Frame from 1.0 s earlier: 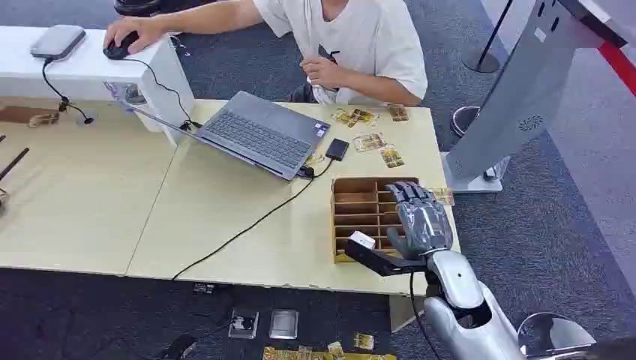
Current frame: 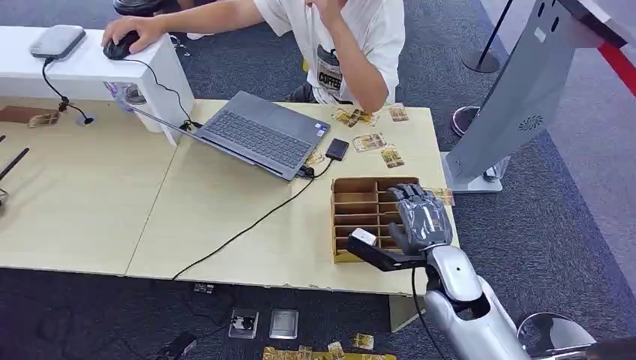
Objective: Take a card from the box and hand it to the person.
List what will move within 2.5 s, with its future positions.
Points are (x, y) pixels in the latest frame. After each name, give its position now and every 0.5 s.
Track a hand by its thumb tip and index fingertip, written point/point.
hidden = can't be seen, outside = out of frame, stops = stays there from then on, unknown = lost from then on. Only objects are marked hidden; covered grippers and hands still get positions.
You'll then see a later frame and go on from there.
small thin card: hidden hidden hidden (394, 205) (400, 192) (406, 180)
robot hand: (391, 226)/(389, 189) (393, 223)/(392, 192) (391, 216)/(389, 199) (393, 208)/(391, 199) (402, 197)/(400, 188) (411, 186)/(409, 176)
human hand on the right: (309, 1)/(305, 3) (300, 2)/(295, 5) (301, 48)/(295, 51) (319, 91)/(315, 95) (365, 131)/(366, 137) (410, 171)/(417, 179)

